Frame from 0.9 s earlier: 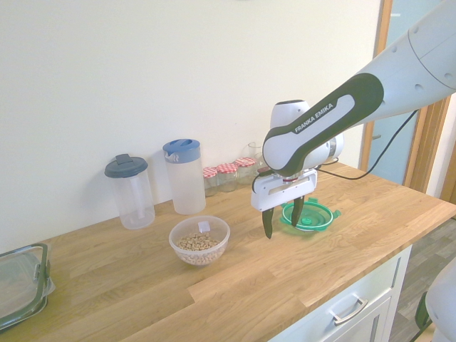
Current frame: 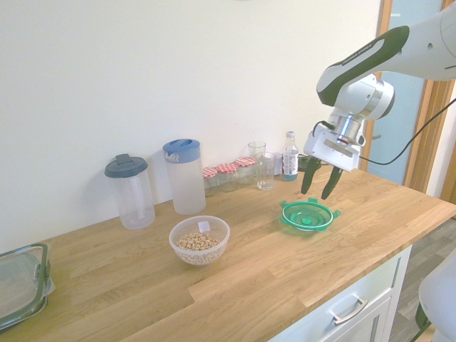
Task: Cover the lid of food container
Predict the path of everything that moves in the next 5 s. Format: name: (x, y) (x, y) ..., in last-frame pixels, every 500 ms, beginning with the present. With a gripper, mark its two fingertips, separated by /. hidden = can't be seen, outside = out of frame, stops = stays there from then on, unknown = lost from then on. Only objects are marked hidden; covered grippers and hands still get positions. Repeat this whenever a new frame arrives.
green container lid: (308, 216) (308, 216) (308, 216) (308, 216) (307, 216) (306, 216) (308, 215) (321, 199) (315, 162) (286, 158) (256, 172)
robot gripper: (304, 193)/(323, 199) (321, 196)/(336, 205) (316, 204)/(331, 212) (307, 204)/(321, 211) (309, 207)/(323, 212) (313, 213)/(320, 215) (317, 213)/(320, 213) (329, 195)/(332, 194) (322, 153)/(326, 150) (290, 145)/(293, 141) (250, 160)/(257, 153)

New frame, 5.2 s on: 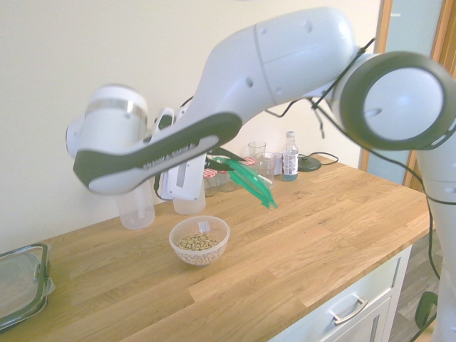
green container lid: (246, 180) (231, 188) (216, 197) (206, 206) (202, 215) (199, 221) (196, 228) (194, 237) (194, 240) (194, 242) (194, 244)
clear plastic bowl of nuts: (199, 240) (199, 240) (199, 240) (199, 240) (199, 240) (198, 242) (197, 246) (197, 247) (196, 249) (195, 251) (195, 253)
robot gripper: (234, 169)/(244, 160) (217, 179)/(225, 170) (200, 189)/(207, 181) (190, 198)/(196, 190) (186, 210)/(192, 200) (184, 217)/(189, 208) (180, 229)/(185, 217) (178, 255)/(191, 226) (189, 261)/(205, 228) (201, 267)/(219, 229) (210, 271)/(230, 229)

